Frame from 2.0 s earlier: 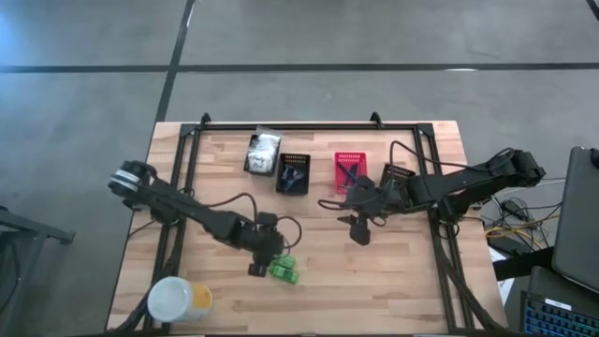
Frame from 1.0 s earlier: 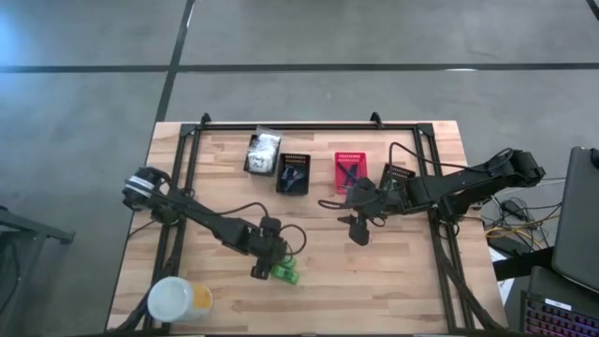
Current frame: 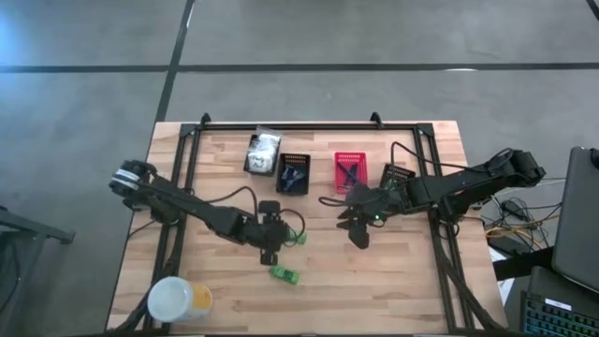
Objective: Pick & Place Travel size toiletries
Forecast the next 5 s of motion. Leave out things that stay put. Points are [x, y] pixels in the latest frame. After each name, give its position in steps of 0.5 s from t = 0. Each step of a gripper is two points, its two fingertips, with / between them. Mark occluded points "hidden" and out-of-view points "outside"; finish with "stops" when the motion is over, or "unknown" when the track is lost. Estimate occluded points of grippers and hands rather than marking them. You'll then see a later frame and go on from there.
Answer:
green toiletry bottle: [292, 236] [306, 216] [313, 206] [314, 204] [314, 204] [315, 204] [316, 205] [326, 203] [365, 189] [388, 186] [393, 186]
robot's left gripper: [286, 229]/[286, 241] [299, 206]/[302, 217] [306, 198]/[309, 209] [307, 194]/[310, 205] [307, 195]/[310, 206] [306, 196]/[309, 207] [306, 196]/[309, 207] [304, 194]/[310, 213] [288, 197]/[294, 216] [282, 198]/[289, 216] [280, 200]/[286, 218]
robot's right gripper: [338, 226]/[339, 219] [328, 219]/[332, 211] [326, 219]/[331, 211] [324, 218]/[329, 210] [314, 218]/[319, 210] [314, 212]/[319, 206] [315, 211]/[318, 207] [321, 212]/[323, 210] [370, 194]/[374, 192] [400, 189]/[406, 188] [398, 193]/[409, 190]

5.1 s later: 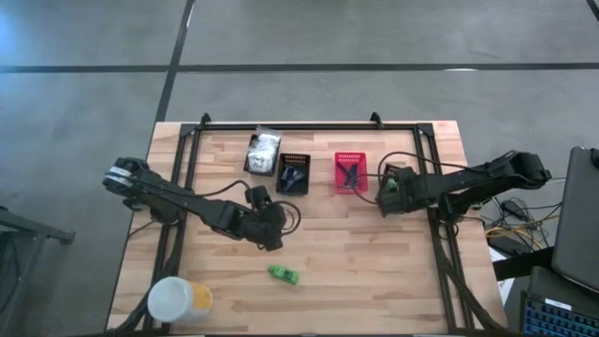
green toiletry bottle: [284, 274] [284, 274] [284, 274] [285, 269] [287, 258] [289, 248] [305, 224] [310, 214] [315, 216] stops
robot's left gripper: [279, 202]/[286, 220] [271, 245]/[266, 263] [282, 255]/[277, 276] [282, 258]/[277, 279] [284, 265]/[281, 279] [284, 248]/[284, 258] [301, 219]/[301, 230] [306, 208]/[308, 219] [312, 209]/[313, 220] stops
robot's right gripper: [398, 193]/[410, 190] [378, 197]/[392, 191] [373, 201]/[387, 194] [372, 202]/[387, 194] [373, 202]/[385, 196] [351, 218]/[359, 213] [329, 224]/[334, 219] [325, 226]/[331, 220] [320, 228]/[327, 222] stops

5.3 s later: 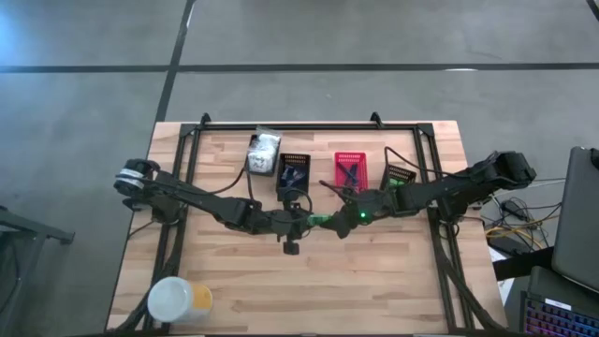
green toiletry bottle: [318, 219] [320, 218] [351, 201] [394, 187] [397, 187] [396, 189] [396, 191] hidden hidden hidden hidden
robot's left gripper: [312, 213]/[313, 224] [311, 210]/[314, 226] [283, 216]/[287, 232] [264, 213]/[269, 227] [260, 214]/[264, 227] [257, 201]/[261, 214] [254, 198]/[258, 210] [248, 185]/[253, 196] [237, 190]/[237, 201] [228, 198]/[222, 209] [230, 189]/[229, 202]
robot's right gripper: [320, 226]/[324, 223] [322, 224]/[324, 222] [352, 208]/[356, 206] [398, 194]/[403, 193] [404, 194]/[410, 194] [402, 190]/[410, 190] [389, 196]/[402, 196] [367, 188]/[383, 181] [354, 193]/[366, 182] [367, 197]/[365, 186] [386, 209]/[377, 194]

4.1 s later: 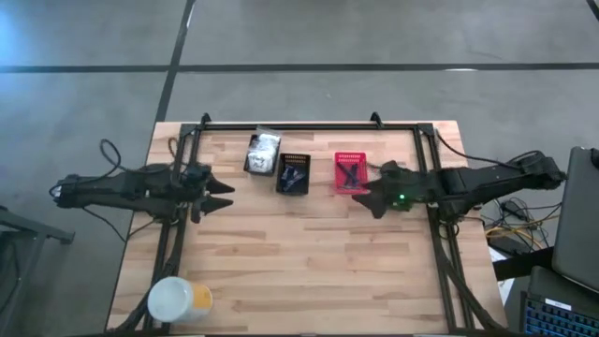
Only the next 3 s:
robot's left gripper: [236, 190]/[235, 202] [228, 198]/[222, 211] [231, 184]/[231, 196] [233, 184]/[237, 195] [233, 184]/[237, 194] [235, 179]/[238, 189] [235, 177]/[237, 187]
robot's right gripper: [352, 196]/[362, 186] [371, 196]/[368, 186] [389, 209]/[379, 192] stops

